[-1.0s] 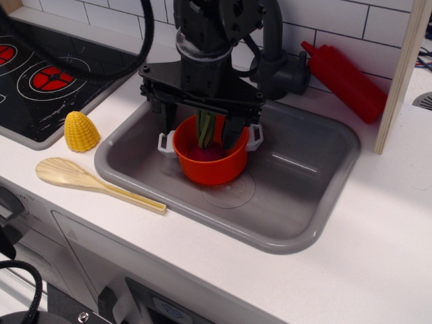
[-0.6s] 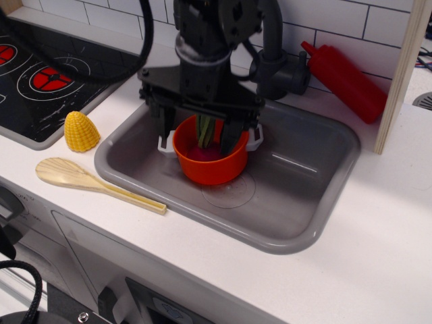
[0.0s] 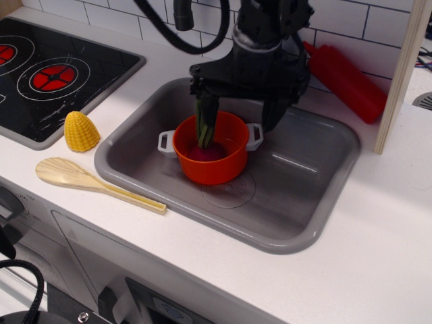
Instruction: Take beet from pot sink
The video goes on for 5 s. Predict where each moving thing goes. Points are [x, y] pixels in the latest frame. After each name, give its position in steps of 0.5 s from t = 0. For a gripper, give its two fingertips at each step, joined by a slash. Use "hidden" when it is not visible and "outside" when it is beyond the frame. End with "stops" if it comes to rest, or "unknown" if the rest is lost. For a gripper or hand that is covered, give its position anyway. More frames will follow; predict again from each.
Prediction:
purple beet with green stalks: [206, 144] [206, 144] [206, 144] [208, 144] [213, 140] [226, 109] [239, 135] [216, 159] [186, 176] [185, 182] [190, 182]
black robot gripper: [208, 126]/[269, 130] [196, 118]/[252, 117] [191, 117]/[244, 115] [202, 124]/[238, 124] [211, 128]/[223, 129] [216, 90]/[227, 89] [227, 116]/[239, 114] [204, 140]/[217, 138] [176, 161]/[189, 159] [171, 166]/[191, 163] [163, 161]/[205, 155]

